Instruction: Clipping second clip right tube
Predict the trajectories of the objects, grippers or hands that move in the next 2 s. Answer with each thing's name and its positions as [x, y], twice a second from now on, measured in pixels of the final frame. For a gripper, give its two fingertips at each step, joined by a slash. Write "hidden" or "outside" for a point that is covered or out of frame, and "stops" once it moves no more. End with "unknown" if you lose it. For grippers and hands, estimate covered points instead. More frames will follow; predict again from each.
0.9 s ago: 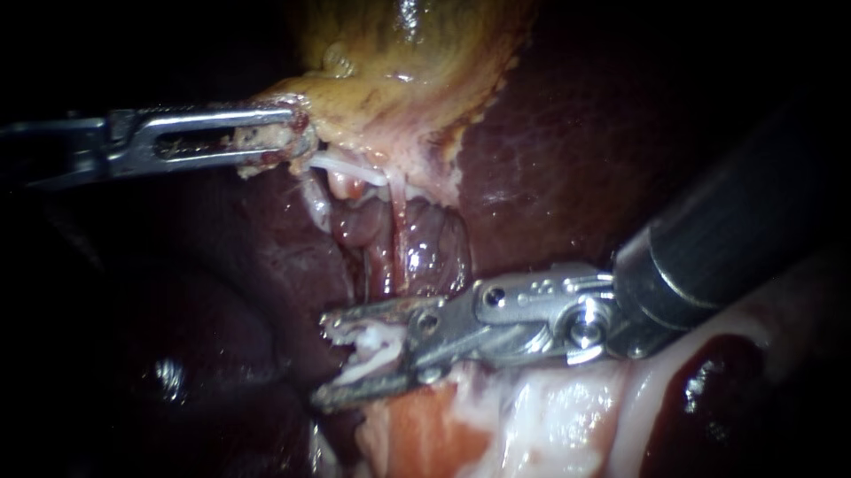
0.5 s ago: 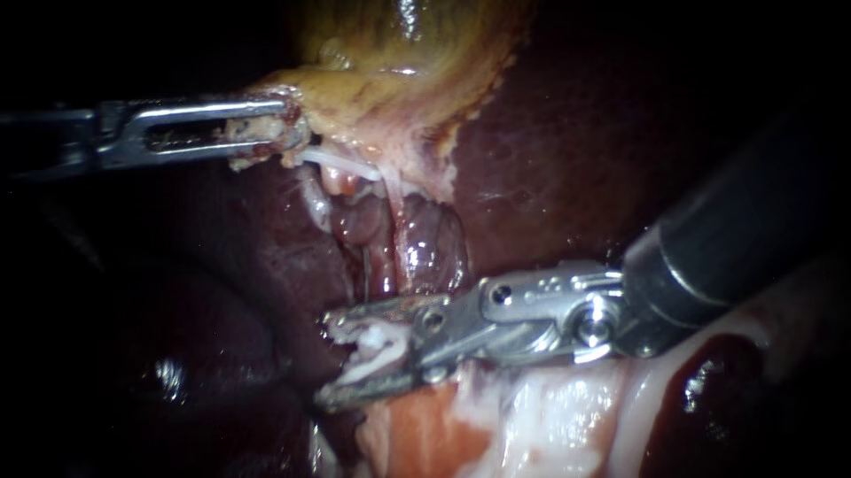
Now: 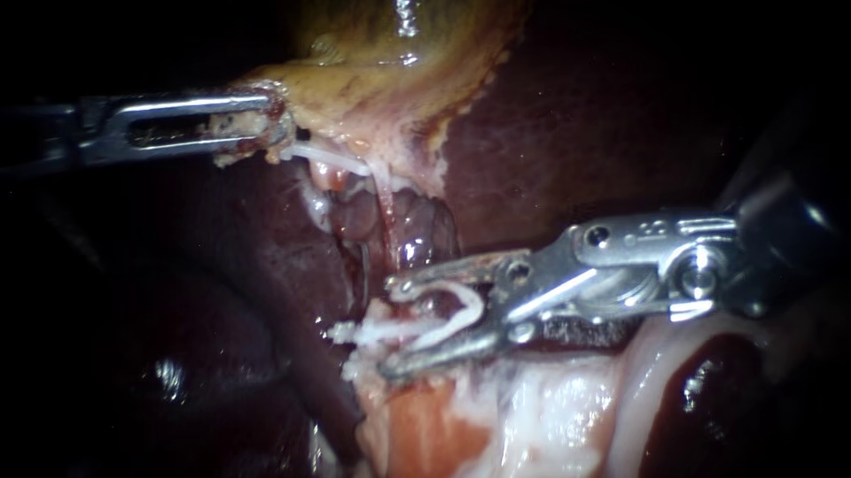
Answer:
white surgical clip: [439, 320] [457, 297] [422, 305] [383, 315] [386, 336]
right gripper: [388, 288]/[382, 370] [414, 267]/[398, 340] [386, 281]/[367, 344] [339, 290]/[328, 355] [334, 311]/[327, 381]

